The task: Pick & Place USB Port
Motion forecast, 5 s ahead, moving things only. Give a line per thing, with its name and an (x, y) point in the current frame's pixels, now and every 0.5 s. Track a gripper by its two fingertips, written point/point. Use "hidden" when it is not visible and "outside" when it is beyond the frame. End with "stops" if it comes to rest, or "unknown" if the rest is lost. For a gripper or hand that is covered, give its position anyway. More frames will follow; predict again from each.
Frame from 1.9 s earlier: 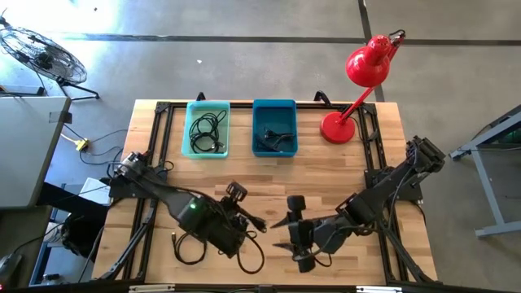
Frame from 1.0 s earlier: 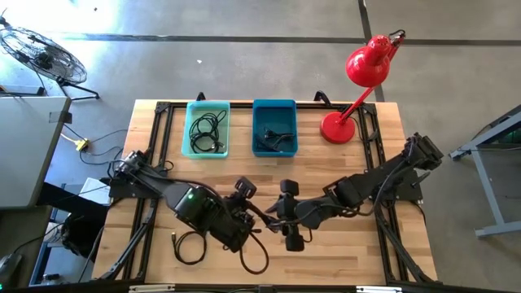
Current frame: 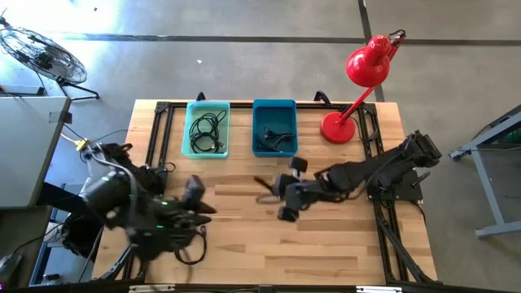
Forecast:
small black USB cable: (269, 191) (271, 169) (273, 146) (276, 137) stops
robot's left gripper: (217, 211)/(213, 218) (193, 227)/(188, 235) (200, 216)/(197, 224) (196, 192)/(195, 200) (195, 223)/(189, 227) (179, 228)/(175, 235) (181, 226)/(184, 233) (181, 235)/(183, 241) (178, 233)/(180, 239) (180, 237)/(182, 243) (181, 238)/(181, 239)
robot's right gripper: (273, 188)/(273, 187) (275, 138)/(276, 137) (279, 122)/(284, 117) (262, 161)/(256, 154) (279, 241)/(271, 232) (287, 265)/(280, 255) outside/(304, 286) outside outside outside/(301, 287) (305, 291)/(298, 281)

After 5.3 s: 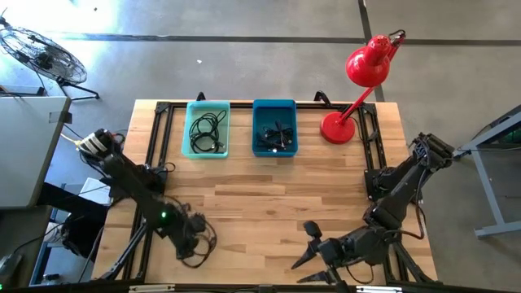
looped black USB cable: (194, 245) (199, 172) (202, 159) (206, 146) (209, 136) stops
robot's left gripper: (192, 237)/(192, 238) (199, 157)/(199, 157) (195, 113)/(195, 113) (202, 123)/(202, 123) (208, 124)/(208, 127) (197, 111)/(196, 122) (136, 121)/(139, 133) (115, 147)/(115, 147) (148, 149)/(148, 149) (167, 147)/(167, 147) (169, 148)/(169, 148)
robot's right gripper: (298, 281)/(293, 270) (281, 259)/(278, 247) (273, 240)/(271, 230) (268, 194)/(267, 185) (264, 179)/(263, 171) (264, 191)/(262, 182) (296, 152)/(294, 143) (324, 144)/(324, 143) (318, 157)/(318, 157) (311, 169)/(311, 169) (309, 165)/(309, 165)

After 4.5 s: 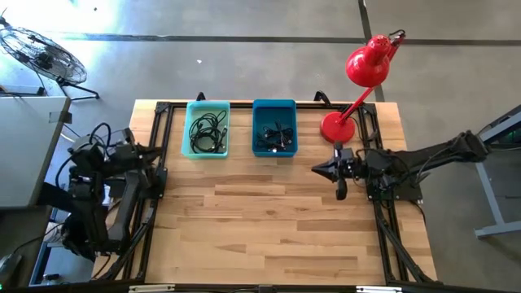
robot's left gripper: (167, 147)/(167, 147) (169, 148)/(169, 148) (170, 148)/(170, 148) (171, 150)/(171, 150) (172, 163)/(172, 163) (162, 180)/(162, 180) (181, 166)/(181, 166) (197, 153)/(197, 153) (205, 153)/(205, 153) (208, 161)/(208, 161) (211, 166)/(211, 166)
robot's right gripper: (311, 169)/(311, 169) (309, 165)/(309, 165) (294, 169)/(294, 169) (309, 160)/(309, 160) (317, 147)/(317, 147) (318, 134)/(318, 134) (309, 139)/(309, 139) (314, 144)/(314, 144) (317, 148)/(317, 148) (319, 154)/(319, 154) (326, 159)/(326, 159)

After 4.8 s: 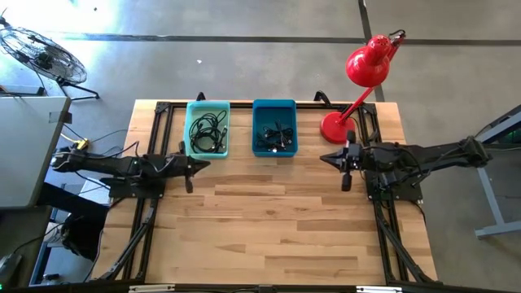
robot's right gripper: (319, 158)/(319, 158) (336, 156)/(336, 156) (333, 162)/(333, 162) (330, 166)/(330, 166) (331, 168)/(331, 168) (330, 169)/(330, 169) (329, 172)/(329, 172) stops

